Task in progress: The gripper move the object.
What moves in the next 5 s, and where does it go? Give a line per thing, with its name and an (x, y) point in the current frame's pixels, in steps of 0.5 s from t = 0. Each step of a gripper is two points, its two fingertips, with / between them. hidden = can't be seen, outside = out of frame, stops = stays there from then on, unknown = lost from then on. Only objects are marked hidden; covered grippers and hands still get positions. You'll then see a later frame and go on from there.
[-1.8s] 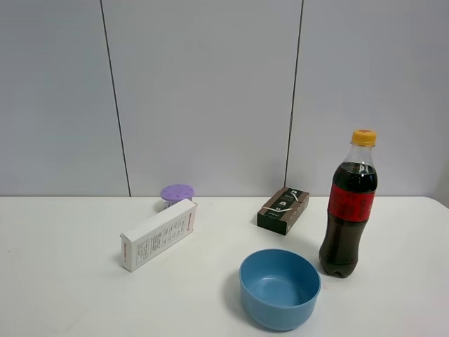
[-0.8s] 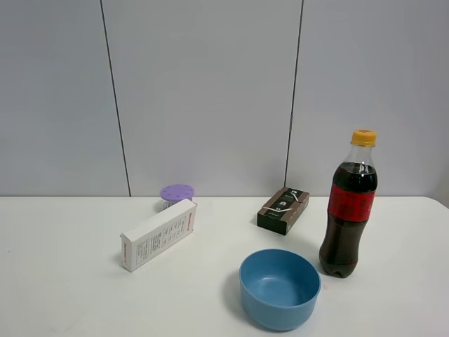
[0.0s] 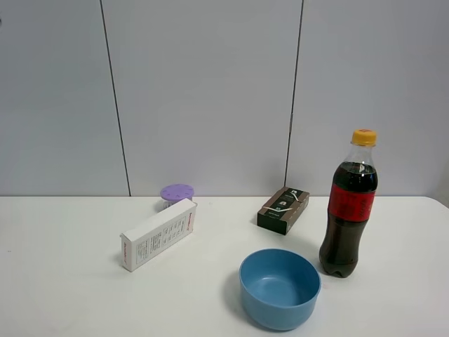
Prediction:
black robot gripper: outside outside (139, 122)/(185, 119) (148, 169)/(191, 173) (162, 181)/(202, 187) (163, 188)/(201, 197) (161, 187)/(197, 199) (160, 188)/(195, 200) (162, 191)/(196, 202) (164, 195)/(196, 206) (165, 197)/(194, 208)

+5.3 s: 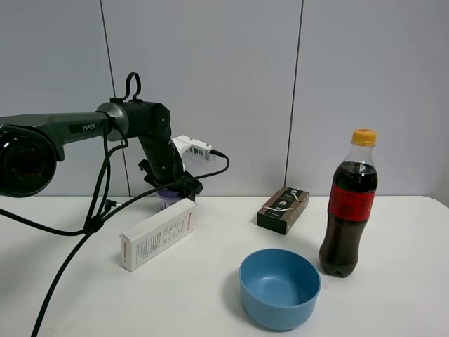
purple lidded container: (175, 199) (172, 113) (200, 62) (240, 116) (262, 195) (284, 229) (283, 246) (279, 255) (282, 258) (281, 263) (278, 270)
black robot gripper: (166, 197)/(192, 206) (161, 109)/(192, 123) (189, 55)/(224, 74) (233, 108)/(267, 134) (258, 186)/(291, 219) (278, 221)/(310, 253) (278, 237)/(308, 269) (274, 245)/(302, 277) (276, 248)/(304, 280) (275, 253)/(304, 285) (271, 254)/(303, 288)

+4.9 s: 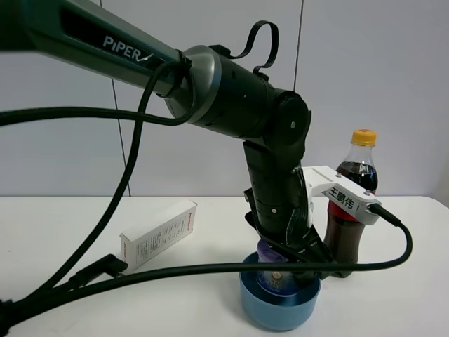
purple lidded container: (280, 267) (270, 282) stops
black robot gripper: (274, 258)/(304, 289) (262, 244)/(302, 286) (213, 138)/(253, 172) outside outside outside outside outside outside outside outside

